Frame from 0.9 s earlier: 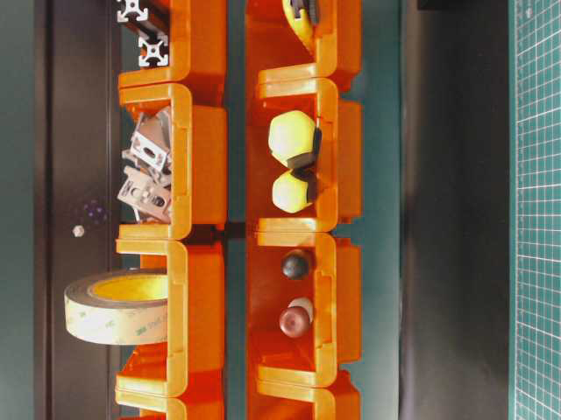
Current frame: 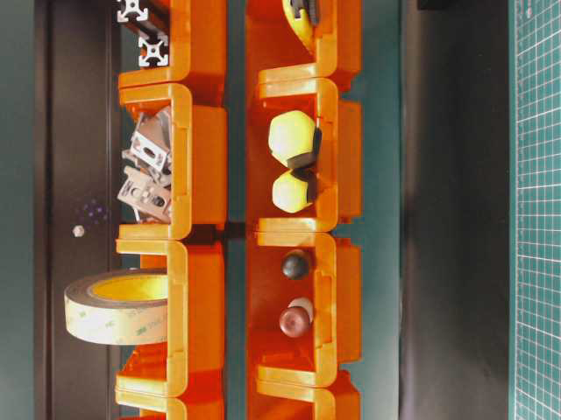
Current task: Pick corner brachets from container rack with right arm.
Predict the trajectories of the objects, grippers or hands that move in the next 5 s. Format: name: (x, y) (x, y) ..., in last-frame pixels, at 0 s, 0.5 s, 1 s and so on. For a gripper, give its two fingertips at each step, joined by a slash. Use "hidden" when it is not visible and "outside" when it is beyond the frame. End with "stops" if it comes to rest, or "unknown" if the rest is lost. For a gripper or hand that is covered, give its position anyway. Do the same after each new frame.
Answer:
gripper: outside outside outside (22, 129)/(18, 129) (57, 167)/(50, 167) (90, 181)/(85, 181) (135, 162)/(130, 165) (140, 173)/(140, 174) (164, 179)/(163, 178) (166, 177)/(165, 177) (156, 178)/(155, 178)

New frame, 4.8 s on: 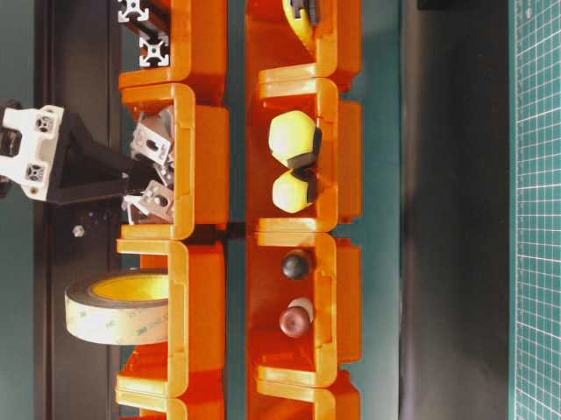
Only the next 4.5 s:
silver metal corner bracket: (142, 188) (124, 187) (106, 186) hidden hidden hidden hidden (385, 137) (413, 199) (420, 198)
gripper: (162, 177)/(161, 177) (146, 180)/(145, 180) (129, 183)/(128, 183) outside outside outside outside (451, 121)/(438, 140) (482, 190)/(464, 211) (488, 188)/(471, 210)

